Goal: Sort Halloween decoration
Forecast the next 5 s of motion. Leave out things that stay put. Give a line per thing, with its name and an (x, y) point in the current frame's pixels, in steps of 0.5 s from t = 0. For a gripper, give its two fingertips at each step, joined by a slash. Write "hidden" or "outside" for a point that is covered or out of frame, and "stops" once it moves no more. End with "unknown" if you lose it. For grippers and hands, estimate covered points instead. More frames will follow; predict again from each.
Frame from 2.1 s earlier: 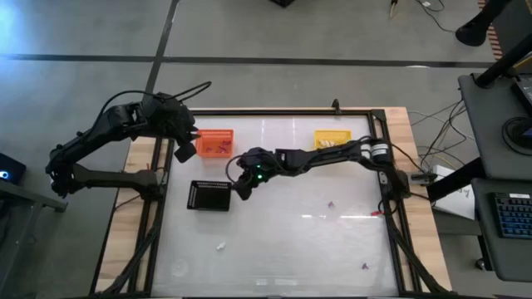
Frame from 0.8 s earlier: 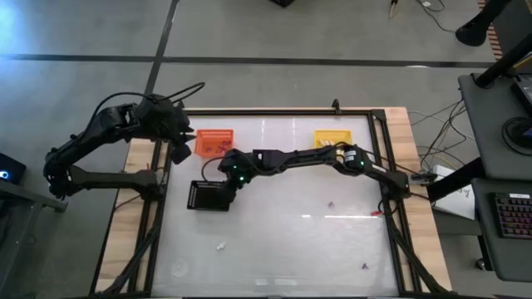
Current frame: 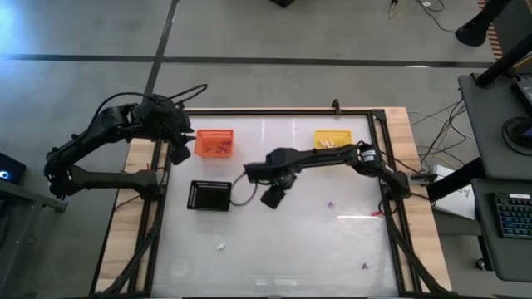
robot's right gripper: (280, 192)/(284, 186) (305, 200)/(309, 196) (329, 198)/(334, 195) (333, 202)/(337, 199) (330, 206)/(334, 203) (330, 205)/(334, 202) (331, 204)/(332, 203) (327, 201)/(328, 201) (321, 200)/(321, 200) (293, 179)/(293, 179) (264, 155)/(264, 155)

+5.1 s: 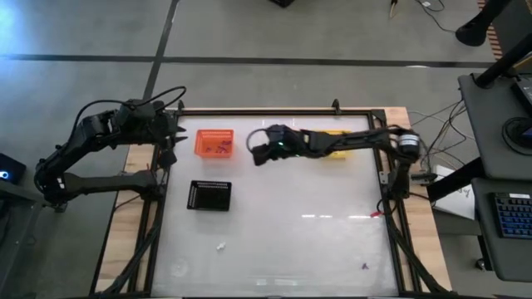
robot's left gripper: (185, 132)/(187, 137) (184, 131)/(186, 137) (180, 126)/(181, 131) (179, 126)/(181, 131) (183, 128)/(184, 133) (189, 145)/(191, 151) (199, 176)/(200, 182) (208, 202)/(209, 208) (218, 224)/(221, 230) (217, 242)/(220, 247) (217, 245)/(219, 251)
robot's right gripper: (256, 152)/(256, 152) (231, 140)/(231, 140) (219, 138)/(219, 138) (221, 136)/(223, 135) (235, 132)/(238, 130) (288, 127)/(291, 125) (299, 117)/(302, 115) stops

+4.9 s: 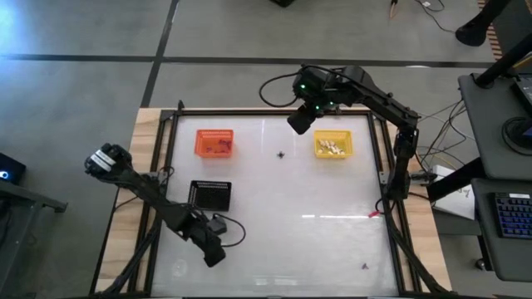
robot's left gripper: (216, 245)/(219, 251) (220, 246)/(222, 251) (221, 247)/(221, 247) (230, 232)/(230, 232) (239, 197)/(239, 197) (241, 170)/(241, 170) (244, 158)/(244, 158) (249, 152)/(249, 152) (250, 149)/(250, 149) (250, 149)/(250, 149) (249, 141)/(250, 147)
robot's right gripper: (302, 117)/(305, 115) (302, 117)/(305, 115) (302, 117)/(305, 115) (296, 136)/(298, 133) (292, 143)/(294, 140) (278, 150)/(280, 147) (252, 146)/(255, 144) (251, 149)/(255, 147) (250, 149)/(254, 147) (252, 149)/(252, 148) (259, 150)/(259, 150)

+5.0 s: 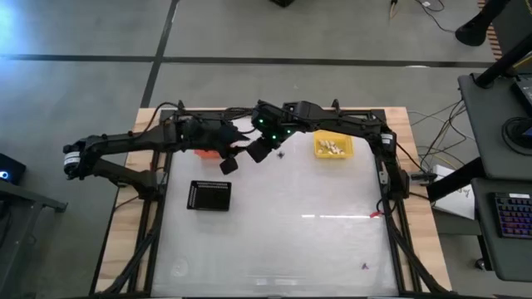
robot's left gripper: (249, 141)/(250, 147) (239, 138)/(240, 145) (232, 132)/(234, 139) (229, 127)/(231, 133) (229, 127)/(231, 133) (225, 128)/(226, 134) (223, 124)/(224, 130) (216, 122)/(218, 128) (208, 125)/(210, 132) stops
robot's right gripper: (259, 150)/(259, 150) (295, 145)/(295, 145) (318, 135)/(318, 135) (331, 138)/(331, 138) (328, 139)/(330, 137) (327, 143)/(330, 139) (298, 115)/(303, 112) (287, 119)/(291, 115) (282, 143)/(286, 140) (280, 150)/(284, 147) (282, 155)/(286, 152)

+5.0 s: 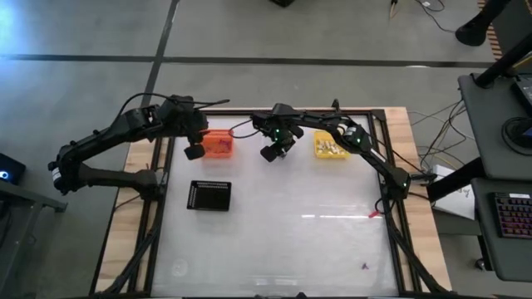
robot's left gripper: (207, 124)/(209, 131) (209, 123)/(210, 129) (208, 121)/(209, 128) (203, 115)/(205, 122) (202, 115)/(204, 121) (201, 114)/(204, 121) (201, 114)/(204, 121) (201, 115)/(203, 121) (201, 115)/(203, 121) (200, 116)/(203, 122) (199, 118)/(201, 125)
robot's right gripper: (282, 155)/(286, 152) (287, 160)/(288, 160) (278, 155)/(278, 155) (253, 167)/(253, 167) (223, 176)/(223, 176) (221, 187)/(221, 187) (217, 189)/(219, 187) (244, 195)/(248, 192) (279, 208)/(282, 204) (288, 222)/(291, 219) (297, 232)/(301, 229)

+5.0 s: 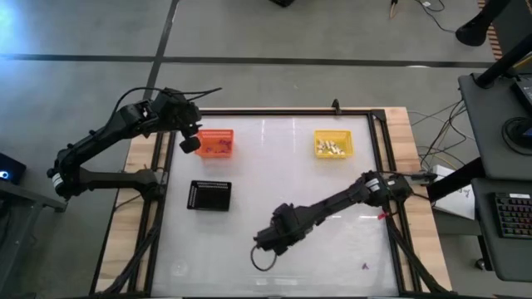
robot's right gripper: (297, 232)/(301, 229) (334, 245)/(338, 243) (359, 261)/(364, 260) (362, 262)/(367, 262) (366, 263)/(371, 262) (364, 266)/(368, 265) (366, 268)/(366, 268) (343, 262)/(343, 262) (311, 235)/(311, 235) (274, 197)/(274, 197) (257, 160)/(257, 160)

